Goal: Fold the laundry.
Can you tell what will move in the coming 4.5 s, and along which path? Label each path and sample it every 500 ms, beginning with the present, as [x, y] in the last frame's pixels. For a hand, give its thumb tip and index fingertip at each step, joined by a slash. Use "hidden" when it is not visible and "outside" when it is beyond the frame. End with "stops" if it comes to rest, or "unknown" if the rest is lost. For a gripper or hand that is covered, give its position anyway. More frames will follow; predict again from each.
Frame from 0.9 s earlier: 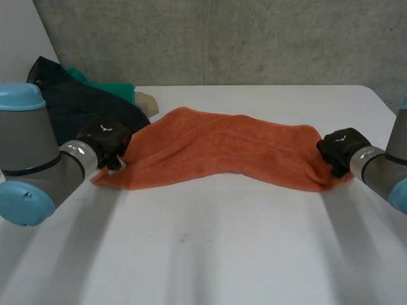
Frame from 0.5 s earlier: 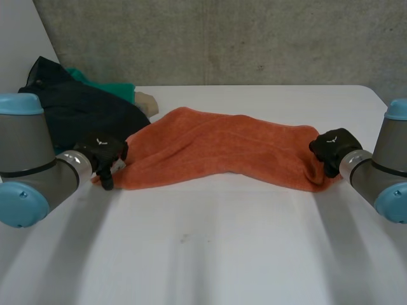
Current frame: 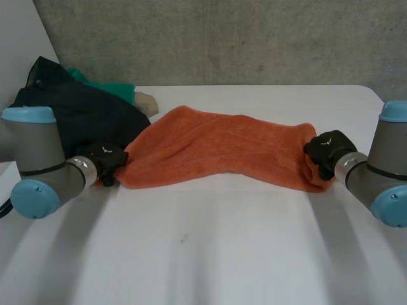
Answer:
orange towel: [221, 149] [248, 151] [232, 158] [213, 111] [197, 111] [216, 167] [222, 51] [229, 106] [234, 129] [246, 171]
left robot hand: [109, 183]/[121, 167] [97, 99]/[100, 85] [127, 108]/[132, 92] outside outside [116, 130]/[121, 120] outside [107, 116]/[113, 105] [106, 128]/[112, 119] [103, 190]/[115, 176]
right robot hand: [325, 178]/[312, 159] [350, 104]/[346, 90] [321, 124]/[317, 78] [282, 215]/[283, 168] [283, 186]/[282, 172] [337, 145]/[327, 138] [373, 30]/[376, 27] [339, 122]/[337, 113] [353, 156]/[350, 146] [382, 181]/[375, 172]

